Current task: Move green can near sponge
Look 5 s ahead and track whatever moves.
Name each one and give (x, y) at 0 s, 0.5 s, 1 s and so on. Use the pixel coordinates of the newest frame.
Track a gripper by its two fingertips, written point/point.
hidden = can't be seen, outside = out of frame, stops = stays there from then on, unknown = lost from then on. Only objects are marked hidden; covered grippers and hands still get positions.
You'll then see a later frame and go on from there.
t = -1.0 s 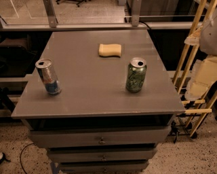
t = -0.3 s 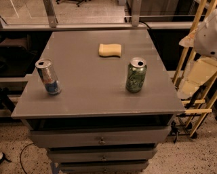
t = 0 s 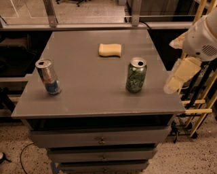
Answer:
green can: (136, 75) (136, 75) (136, 75) (136, 75) (136, 74) (136, 72) (138, 66) (138, 60) (134, 58) (126, 51) (121, 47)
robot gripper: (168, 90)/(171, 44) (155, 83)/(161, 45) (143, 81)/(151, 47) (138, 81)/(145, 48) (136, 78)/(142, 51) (134, 75)/(140, 56) (136, 69)/(142, 52) (137, 64)/(143, 46) (132, 62)/(138, 44) (123, 55)/(128, 38) (119, 49)/(123, 34)

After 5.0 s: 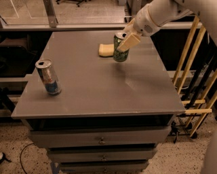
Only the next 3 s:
green can: (121, 47) (120, 47) (120, 48) (119, 50) stops
robot gripper: (119, 49)/(123, 34) (118, 50)/(122, 34) (117, 50)/(122, 36) (116, 52)/(121, 37) (115, 52)/(120, 37) (116, 55)/(120, 36) (117, 60)/(121, 31)

